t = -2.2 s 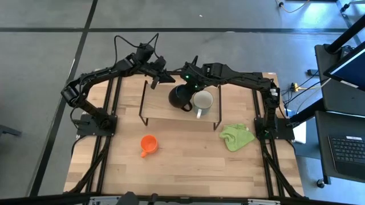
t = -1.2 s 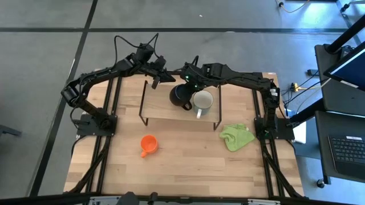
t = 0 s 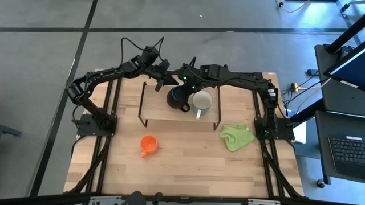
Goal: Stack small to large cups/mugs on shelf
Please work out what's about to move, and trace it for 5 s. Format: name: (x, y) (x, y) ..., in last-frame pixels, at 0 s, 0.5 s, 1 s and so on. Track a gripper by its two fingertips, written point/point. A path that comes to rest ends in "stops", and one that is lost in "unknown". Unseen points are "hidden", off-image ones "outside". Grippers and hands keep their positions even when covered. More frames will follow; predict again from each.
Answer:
robot's left gripper: (178, 84)/(178, 84) (178, 84)/(178, 84) (178, 85)/(178, 85) (178, 88)/(178, 88) (177, 88)/(177, 88) (177, 88)/(177, 88) (176, 90)/(176, 90) (178, 93)/(178, 93) (171, 83)/(171, 83) (165, 93)/(165, 93) (161, 98)/(161, 98)
robot's right gripper: (183, 91)/(184, 90) (181, 91)/(182, 90) (180, 92)/(182, 90) (179, 90)/(181, 89) (178, 90)/(179, 89) (176, 87)/(178, 86) (176, 86)/(178, 84) (176, 86)/(178, 84) (178, 85)/(180, 84) (184, 83)/(184, 82) (184, 85)/(184, 84)

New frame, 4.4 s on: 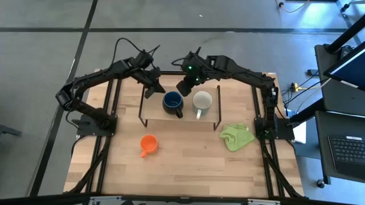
robot's left gripper: (165, 92)/(165, 92) (162, 98)/(162, 98) (161, 102)/(161, 102) (163, 101)/(163, 101) (165, 102)/(165, 102) (166, 101)/(166, 101) (167, 98)/(167, 98) (162, 98)/(162, 98) (158, 103)/(158, 103) (158, 108)/(158, 108) (159, 101)/(159, 101)
robot's right gripper: (184, 82)/(184, 81) (184, 85)/(184, 84) (182, 87)/(182, 86) (180, 91)/(180, 90) (180, 93)/(180, 92) (181, 95)/(181, 95) (180, 95)/(181, 95) (181, 89)/(182, 87) (190, 85)/(191, 83) (189, 90)/(191, 88) (184, 112)/(185, 110)

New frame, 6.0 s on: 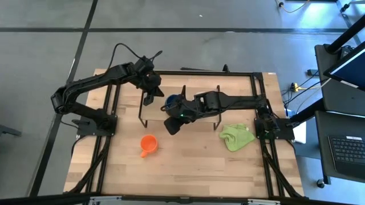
robot's left gripper: (164, 96)/(164, 96) (164, 96)/(164, 96) (164, 97)/(164, 97) (165, 96)/(165, 96) (165, 96)/(165, 96) (165, 96)/(165, 96) (165, 96)/(165, 96) (165, 96)/(165, 96) (165, 96)/(165, 96) (161, 97)/(161, 97) (140, 102)/(140, 102)
robot's right gripper: (173, 120)/(173, 119) (173, 113)/(174, 113) (174, 113)/(174, 112) (176, 116)/(176, 116) (176, 115)/(176, 115) (175, 114)/(175, 114) (175, 112)/(176, 112) (176, 110)/(176, 110) (175, 110)/(176, 110) (168, 111)/(168, 110) (164, 107)/(167, 104)

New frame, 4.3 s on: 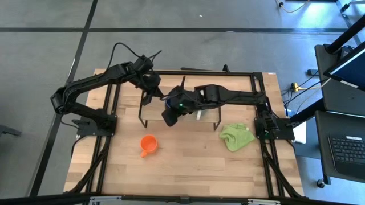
small orange cup: (149, 145) (149, 145) (149, 145) (149, 145) (149, 145) (149, 145) (149, 145) (149, 145) (149, 145) (149, 145) (149, 112)
robot's left gripper: (164, 97)/(164, 97) (150, 98)/(150, 98) (127, 107)/(127, 107) (135, 134)/(135, 134) (136, 141)/(136, 141) (141, 139)/(141, 139) (141, 136)/(144, 138) (141, 137)/(144, 139) (143, 138)/(144, 139) (145, 137)/(145, 137) (139, 101)/(139, 101)
robot's right gripper: (169, 110)/(169, 110) (164, 109)/(166, 107) (164, 106)/(167, 102) (173, 107)/(175, 102) (175, 107)/(178, 102) (175, 112)/(177, 107) (177, 113)/(179, 108) (178, 113)/(180, 108) (179, 113)/(181, 108) (181, 113)/(183, 107) (185, 100)/(187, 95)

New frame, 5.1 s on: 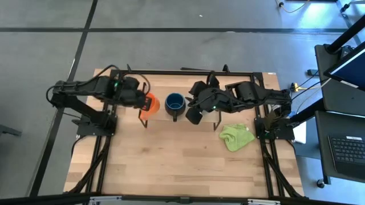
robot's left gripper: (140, 99)/(140, 99) (143, 95)/(143, 95) (142, 95)/(142, 95) (145, 97)/(145, 97) (145, 98)/(145, 99) (144, 99)/(146, 99) (156, 84)/(159, 85) (147, 102)/(149, 104) (139, 92)/(140, 93) (147, 96)/(147, 96) (151, 100)/(151, 100)
robot's right gripper: (186, 99)/(189, 94) (197, 87)/(201, 82) (207, 94)/(209, 89) (205, 98)/(206, 92) (204, 99)/(205, 93) (204, 99)/(205, 93) (203, 97)/(204, 90) (270, 80)/(268, 73) (261, 81)/(260, 75) (247, 83)/(247, 77) (246, 83)/(246, 77)

